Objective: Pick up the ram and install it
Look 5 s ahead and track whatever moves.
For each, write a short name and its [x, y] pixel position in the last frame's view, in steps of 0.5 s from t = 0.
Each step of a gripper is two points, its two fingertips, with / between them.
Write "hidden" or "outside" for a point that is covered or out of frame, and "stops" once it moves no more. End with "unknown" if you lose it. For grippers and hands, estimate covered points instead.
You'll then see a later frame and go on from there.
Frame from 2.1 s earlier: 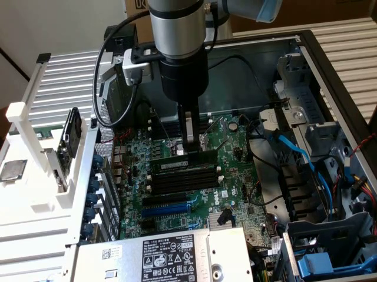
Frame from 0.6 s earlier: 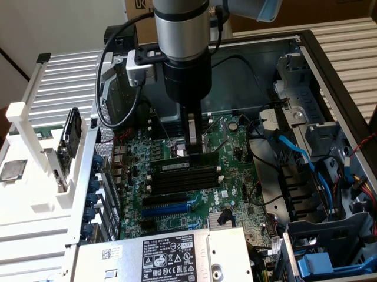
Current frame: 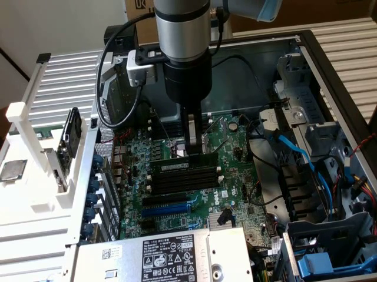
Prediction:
green RAM stick: [184, 164] [184, 164] [184, 165] [184, 166] [184, 167] [184, 168] [184, 169] [184, 171] stops
black robot gripper: [195, 162]/[194, 159] [195, 162]/[194, 159] [195, 163]/[194, 160] [194, 163]/[194, 160] [194, 165]/[194, 162] [194, 166]/[194, 163] [194, 167]/[194, 165] [194, 169]/[194, 166] stops

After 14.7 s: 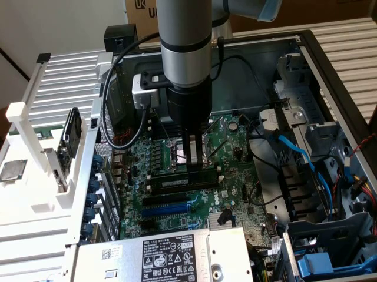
black robot gripper: [195, 178]/[194, 175] [195, 178]/[194, 175] [195, 178]/[194, 175] [195, 181]/[194, 172] [194, 182]/[193, 171] [193, 182]/[192, 170] [192, 179]/[191, 167] [191, 177]/[190, 164] [190, 175]/[189, 165] stops

